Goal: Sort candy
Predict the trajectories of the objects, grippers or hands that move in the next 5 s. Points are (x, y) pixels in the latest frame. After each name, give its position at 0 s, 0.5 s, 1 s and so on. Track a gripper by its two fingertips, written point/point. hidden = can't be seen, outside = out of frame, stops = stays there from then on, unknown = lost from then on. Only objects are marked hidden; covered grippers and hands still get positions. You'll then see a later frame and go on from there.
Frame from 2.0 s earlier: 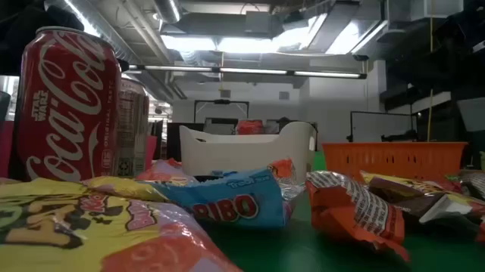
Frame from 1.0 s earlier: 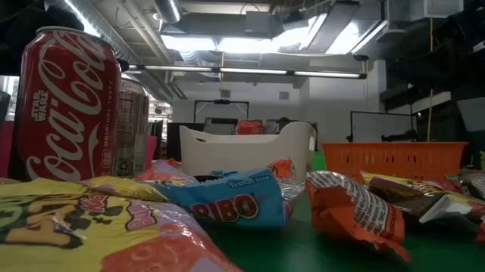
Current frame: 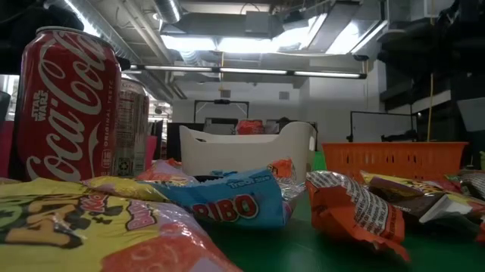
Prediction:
small purple and yellow candy packet: hidden hidden hidden hidden hidden hidden hidden (346, 138) (328, 130) (311, 122) hidden
robot's left gripper: (130, 63)/(129, 63) (132, 68)/(130, 63) (132, 68)/(130, 62) (132, 68)/(130, 62) (132, 68)/(130, 62) (132, 68)/(130, 62) (132, 68)/(130, 62) (132, 68)/(130, 62) (133, 66)/(130, 60) (133, 58)/(133, 52) (134, 55)/(134, 49)
robot's right gripper: (382, 47)/(379, 57) (372, 47)/(379, 58) (362, 88)/(373, 90) (364, 137)/(376, 139) (364, 171)/(376, 173) (366, 180)/(374, 180) (368, 177)/(369, 177) (337, 137)/(337, 137) (313, 124)/(314, 125) (305, 120)/(306, 120) (297, 114)/(301, 117)

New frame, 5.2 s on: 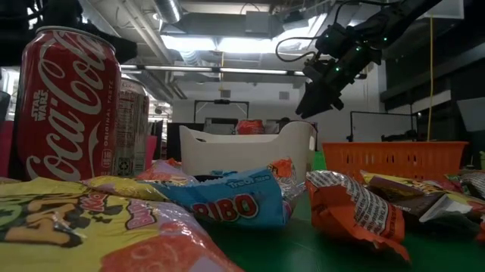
small red and silver wrapped candy: hidden hidden hidden hidden hidden hidden hidden (236, 87) (248, 68) (268, 56) (305, 85)
robot's left gripper: (138, 51)/(138, 45) (173, 52)/(176, 48) (206, 102)/(210, 99) (202, 151)/(206, 150) (200, 170)/(203, 169) (202, 172)/(202, 172) (208, 141)/(208, 141) (232, 96)/(232, 96) (249, 59)/(249, 59) (271, 52)/(271, 52) (305, 87)/(305, 87)
robot's right gripper: (296, 113)/(302, 117) (297, 113)/(302, 117) (297, 113)/(302, 117) (297, 113)/(302, 117) (296, 113)/(302, 117) (296, 112)/(302, 116) (304, 97)/(309, 102) (319, 86)/(323, 91) (320, 85)/(323, 90) (320, 86)/(323, 90) (337, 73)/(340, 78)

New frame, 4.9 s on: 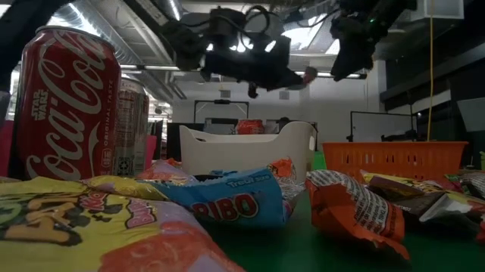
small red and silver wrapped candy: (305, 79) (305, 110) hidden hidden hidden hidden hidden hidden hidden hidden hidden
orange-red candy packet: hidden hidden hidden hidden hidden hidden hidden (383, 141) (388, 117) (449, 99) hidden
robot's left gripper: (302, 80)/(302, 80) (302, 109)/(302, 109) (298, 115)/(303, 114) (299, 115)/(304, 113) (302, 114)/(307, 112) (302, 114)/(307, 112) (302, 113)/(307, 112) (303, 109)/(308, 108) (304, 104)/(309, 102) stops
robot's right gripper: (333, 75)/(336, 81) (350, 74)/(354, 80) (367, 101)/(369, 106) (393, 133)/(392, 135) (405, 158)/(401, 157) (409, 176)/(405, 173) (408, 174)/(407, 174) (392, 147)/(392, 147) (394, 122)/(394, 122) (463, 107)/(463, 108) outside

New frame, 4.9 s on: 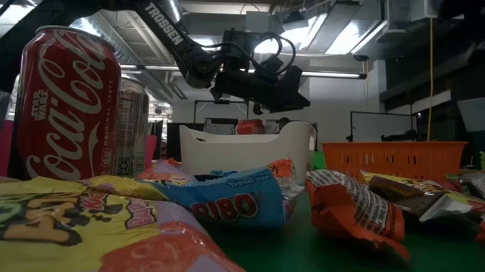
robot's left gripper: (304, 104)/(309, 102) (304, 104)/(309, 102) (303, 105)/(308, 103) (305, 104)/(310, 102) (306, 86)/(311, 84) (257, 73)/(260, 71) (188, 106)/(193, 106) (185, 133)/(190, 132) (186, 153)/(191, 152) (183, 167)/(188, 167) (187, 167)/(187, 167)
robot's right gripper: outside outside outside outside (463, 77)/(454, 86) (401, 96)/(400, 99) (394, 99)/(393, 102) stops

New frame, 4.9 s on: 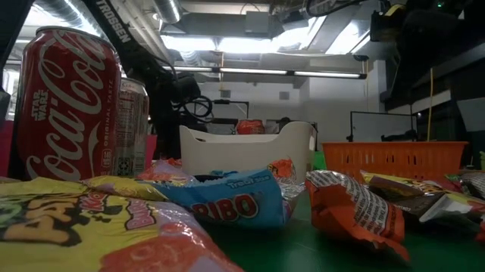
small orange candy packet: hidden (182, 148) (214, 77) (242, 13) (242, 1) (241, 0) (247, 2) (253, 3) (256, 4) hidden hidden
robot's left gripper: (186, 167)/(187, 168) (194, 145)/(194, 145) (228, 74)/(228, 74) (254, 6)/(254, 6) outside outside outside outside (251, 0)/outside (246, 22)/(250, 13) (237, 49)/(241, 42)
robot's right gripper: (394, 99)/(393, 101) (369, 85)/(370, 90) (317, 39)/(320, 45) (281, 12)/(285, 21) outside/(258, 6) outside/(253, 4) outside outside (300, 12)/(300, 12) outside outside

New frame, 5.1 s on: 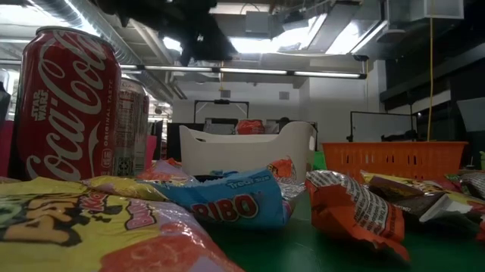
robot's left gripper: (232, 60)/(237, 53) (156, 123)/(164, 123) (116, 144)/(125, 147) (104, 169)/(112, 171) (113, 170)/(113, 170) (137, 149)/(137, 149) (154, 115)/(154, 115) (93, 110)/(93, 110) (95, 123)/(97, 118) (147, 110)/(153, 106) (142, 141)/(149, 140)
robot's right gripper: outside outside outside (451, 76)/(427, 86) (401, 87)/(386, 92) (389, 91)/(377, 95) stops

